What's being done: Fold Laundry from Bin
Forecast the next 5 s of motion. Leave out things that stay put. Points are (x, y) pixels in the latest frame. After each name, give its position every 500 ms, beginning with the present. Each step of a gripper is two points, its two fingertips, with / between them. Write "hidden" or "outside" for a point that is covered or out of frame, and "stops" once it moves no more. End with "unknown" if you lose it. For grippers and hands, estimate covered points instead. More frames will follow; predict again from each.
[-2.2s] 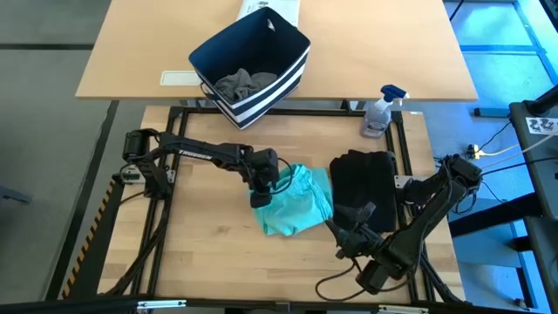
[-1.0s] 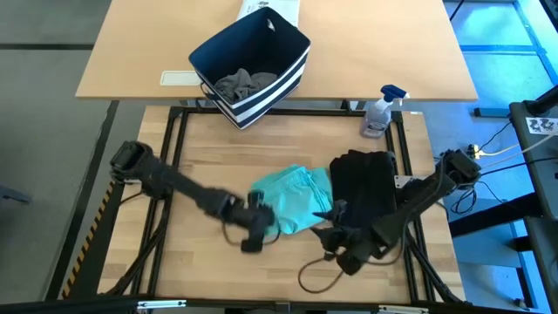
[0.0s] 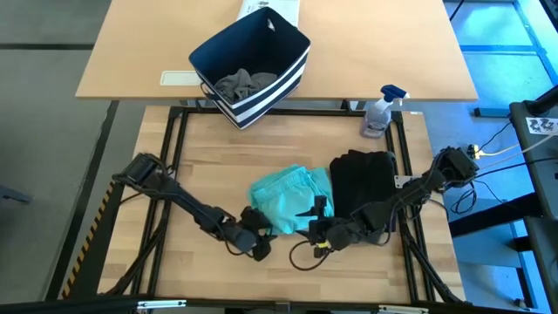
turquoise shorts: (290, 200) (291, 200) (292, 199) (293, 199) (295, 199) (294, 202) (286, 207) (276, 215) (270, 219) stops
robot's left gripper: (272, 227)/(277, 237) (279, 227)/(283, 238) (281, 224)/(285, 234) (286, 221)/(290, 232) (293, 226)/(297, 237) (294, 234)/(294, 234) (274, 240)/(274, 240) (260, 254)/(260, 254) (256, 256)/(256, 261) (253, 254)/(254, 264) (251, 214)/(254, 220)
robot's right gripper: (295, 230)/(296, 216) (294, 217)/(294, 204) (293, 215)/(294, 202) (293, 215)/(293, 202) (292, 215)/(293, 201) (297, 215)/(298, 201) (306, 220)/(307, 208) (303, 211)/(304, 206) (295, 216)/(295, 210) (292, 216)/(292, 210) (288, 217)/(288, 210)

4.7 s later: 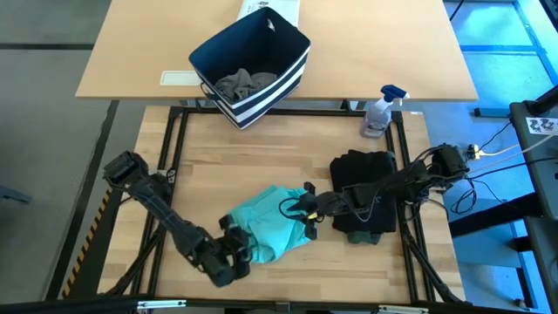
robot's left gripper: (253, 238)/(255, 247) (250, 205)/(254, 211) (249, 226)/(252, 233) (234, 245)/(237, 254) (236, 244)/(241, 260) (254, 244)/(258, 260) (263, 240)/(268, 253) (261, 254)/(262, 254) (255, 259)/(256, 263) (247, 248)/(248, 259) (263, 218)/(267, 227)
robot's right gripper: (287, 217)/(287, 210) (286, 211)/(287, 205) (285, 197)/(286, 191) (283, 200)/(284, 194) (283, 202)/(283, 196) (283, 204)/(283, 198) (283, 205)/(284, 199) (289, 187)/(290, 186) (280, 197)/(280, 196) (282, 213)/(281, 206) (288, 224)/(288, 216)

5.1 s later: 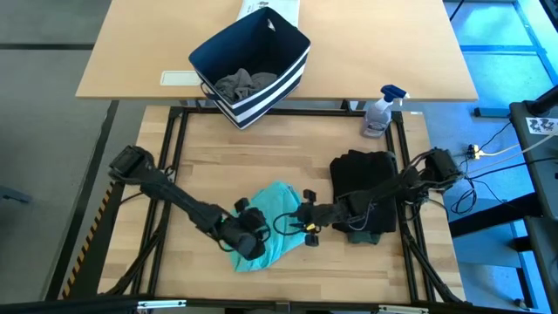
turquoise shorts: (264, 226) (262, 234) (260, 238) (259, 238) (258, 238) (259, 234) (268, 224) (270, 226) (270, 228) (267, 229) (266, 227)
robot's left gripper: (265, 221)/(268, 230) (252, 247)/(253, 257) (249, 238)/(250, 249) (254, 240)/(256, 249) (250, 274)/(249, 281) (252, 274)/(251, 281) (257, 264)/(256, 271) (247, 232)/(247, 239) (249, 225)/(249, 231) (252, 240)/(252, 246) (255, 237)/(254, 244)
robot's right gripper: (290, 224)/(290, 216) (295, 221)/(296, 213) (293, 229)/(292, 220) (292, 247)/(291, 239) (292, 260)/(286, 245) (292, 241)/(288, 230) (301, 220)/(300, 211) (306, 243)/(306, 228) (303, 253)/(304, 241) (292, 223)/(296, 214) (289, 212)/(293, 204)

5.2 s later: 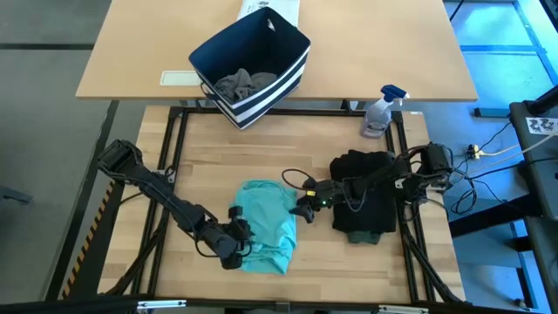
turquoise shorts: (265, 226) (265, 224) (272, 220) (299, 209) (337, 202) (353, 195) (356, 194) (354, 194) (354, 194) (357, 195) (364, 197)
robot's left gripper: (254, 237)/(254, 243) (257, 231)/(257, 237) (260, 229)/(260, 236) (262, 224)/(263, 231) stops
robot's right gripper: (289, 211)/(293, 204) (288, 202)/(289, 201) (295, 198)/(295, 198) (321, 192)/(321, 192) (359, 181)/(359, 181) (392, 171)/(392, 171) (392, 176)/(395, 174) (382, 170)/(390, 161) (346, 190)/(349, 177) (354, 209)/(356, 200) (377, 206)/(379, 197)

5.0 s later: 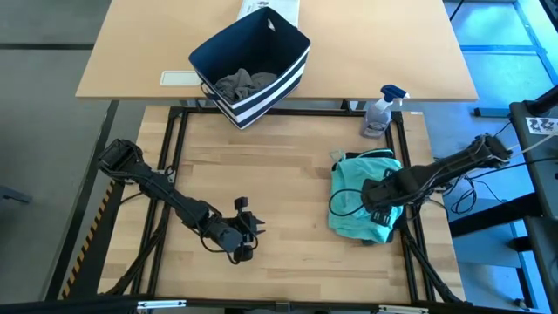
robot's left gripper: (265, 225)/(265, 231) (265, 225)/(265, 231) (265, 225)/(265, 231) (265, 225)/(265, 232) (279, 218)/(279, 224) (292, 186)/(292, 192) (291, 186)/(291, 192) (290, 195)/(290, 202) stops
robot's right gripper: (377, 206)/(379, 197) (358, 196)/(361, 187) (350, 205)/(353, 197) (356, 199)/(359, 191) (373, 205)/(378, 197) (384, 196)/(387, 193) (375, 219)/(376, 218) (377, 206)/(378, 205) (378, 177)/(379, 176) (377, 168)/(377, 168) (371, 155)/(372, 155)

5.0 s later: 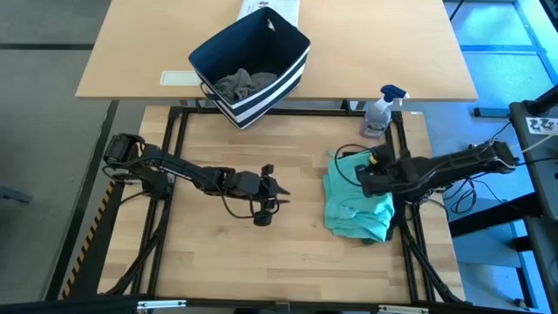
navy and white striped fabric bin: (251, 66) (251, 66) (252, 65) (252, 64) (251, 64) (251, 62) (252, 65) (256, 74) (265, 98) (269, 115) (269, 118)
gray garment: (245, 86) (245, 86) (245, 86) (245, 85) (246, 84) (246, 83) (245, 85) (246, 89) (252, 99) (255, 109) (255, 121)
robot's left gripper: (290, 196)/(290, 203) (275, 157)/(276, 163) (258, 109)/(261, 116) (250, 88)/(256, 100) (254, 89)/(259, 101) (250, 94)/(253, 101) (247, 126)/(247, 126) (245, 150)/(245, 150) (247, 168)/(247, 168) (250, 182)/(250, 182) (252, 190)/(252, 190)
robot's right gripper: (371, 155)/(372, 155) (344, 140)/(344, 140) (313, 153)/(313, 152) (298, 153)/(304, 142) (299, 152)/(305, 140) (302, 148)/(308, 136) (302, 136)/(309, 123) (292, 120)/(298, 107) (272, 122)/(277, 109) (262, 119)/(269, 105) (262, 118)/(272, 104)

